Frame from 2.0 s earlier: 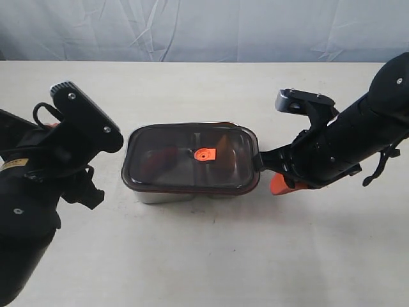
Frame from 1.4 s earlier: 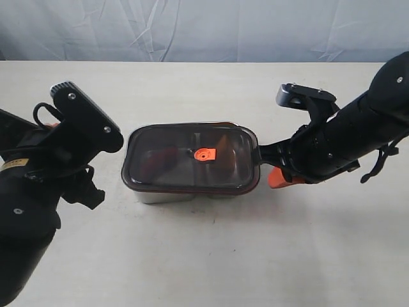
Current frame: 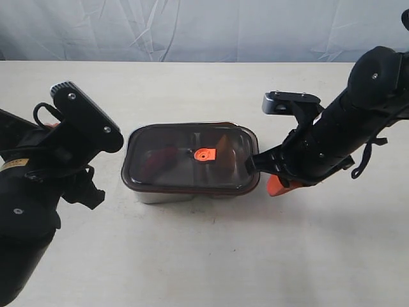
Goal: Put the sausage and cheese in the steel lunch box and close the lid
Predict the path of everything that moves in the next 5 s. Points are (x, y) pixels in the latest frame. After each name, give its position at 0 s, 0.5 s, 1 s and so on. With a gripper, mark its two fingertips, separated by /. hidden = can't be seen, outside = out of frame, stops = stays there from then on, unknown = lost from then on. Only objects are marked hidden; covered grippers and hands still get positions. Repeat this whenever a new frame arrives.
robot's left gripper: (61, 131)/(61, 131) (61, 131)/(61, 131) (73, 139)/(73, 139) (81, 143)/(81, 143) (103, 158)/(103, 158) (118, 156)/(119, 155) (125, 164)/(125, 164) (127, 175)/(127, 175) (127, 184)/(127, 184) stops
robot's right gripper: (271, 189)/(272, 189) (256, 179)/(256, 179) (244, 196)/(244, 196) (244, 194)/(244, 194) (244, 190)/(244, 190) (251, 186)/(251, 186) (262, 175)/(262, 175) (273, 137)/(274, 137) (281, 153)/(281, 153) (270, 149)/(270, 149) (266, 149)/(266, 149)

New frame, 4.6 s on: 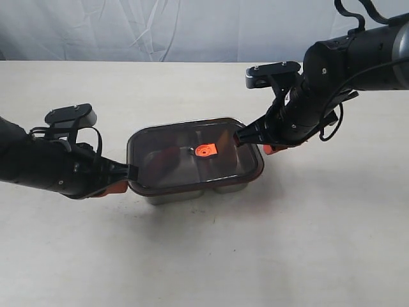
robot's left gripper: (126, 185)/(127, 185) (126, 185)/(127, 185) (126, 186)/(127, 185) (112, 185)/(112, 185) (122, 203)/(122, 203) (132, 193)/(132, 193) (131, 186)/(132, 186) (127, 189)/(128, 189) (128, 167)/(128, 167) (139, 158)/(139, 158) (136, 173)/(136, 173)
robot's right gripper: (270, 148)/(270, 148) (264, 149)/(264, 149) (259, 138)/(260, 138) (266, 132)/(266, 132) (278, 160)/(279, 160) (267, 170)/(267, 170) (264, 168)/(265, 168) (265, 166)/(265, 166) (276, 138)/(277, 138) (264, 140)/(264, 140) (254, 151)/(254, 151)

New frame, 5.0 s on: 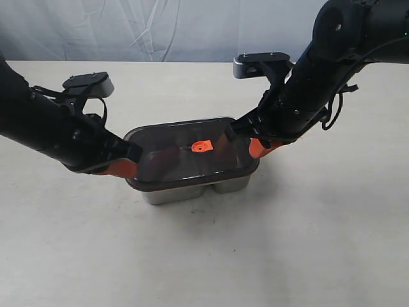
robot's left gripper: (136, 173)/(136, 173) (137, 181)/(137, 181) (138, 178)/(138, 178) (138, 178)/(138, 178) (138, 177)/(138, 177) (136, 160)/(136, 160) (116, 162)/(116, 162) (103, 180)/(103, 181) (111, 183)/(111, 183) (124, 170)/(124, 170) (124, 170)/(124, 171)
robot's right gripper: (254, 151)/(254, 151) (255, 156)/(256, 156) (236, 191)/(237, 191) (234, 180)/(234, 180) (235, 180)/(235, 180) (256, 140)/(256, 139) (251, 139)/(251, 139) (254, 132)/(254, 131) (253, 131)/(253, 131) (253, 134)/(253, 134) (254, 135)/(254, 135)

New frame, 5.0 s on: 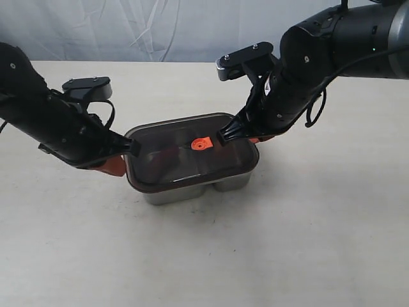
robot's left gripper: (124, 170)/(124, 171) (134, 186)/(134, 186) (140, 174)/(141, 174) (128, 183)/(128, 183) (126, 202)/(127, 202) (143, 204)/(143, 204) (142, 177)/(143, 177) (137, 164)/(137, 164) (109, 162)/(109, 162) (113, 187)/(114, 188) (124, 185)/(124, 185)
robot's right gripper: (254, 135)/(254, 135) (256, 137)/(256, 137) (257, 139)/(257, 139) (281, 124)/(282, 124) (275, 121)/(275, 121) (273, 121)/(273, 121) (253, 129)/(253, 129) (249, 139)/(250, 139) stops

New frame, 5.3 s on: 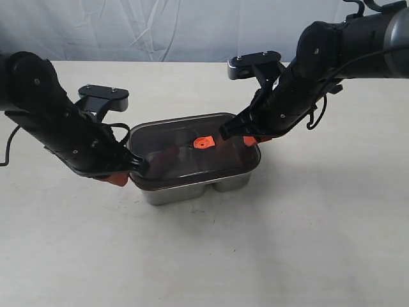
robot's left gripper: (126, 181)/(126, 181) (126, 145)/(126, 145) (140, 149)/(141, 149) (142, 153)/(142, 153) (147, 157)/(147, 157) (147, 162)/(147, 162) (141, 146)/(141, 146) outside outside outside outside
robot's right gripper: (250, 139)/(250, 139) (251, 134)/(251, 134) (246, 127)/(246, 126) (245, 141)/(245, 141) (245, 143)/(245, 143) (243, 149)/(243, 149) (248, 129)/(248, 129) (341, 31)/(341, 31) (362, 163)/(362, 163) (352, 200)/(352, 200) outside

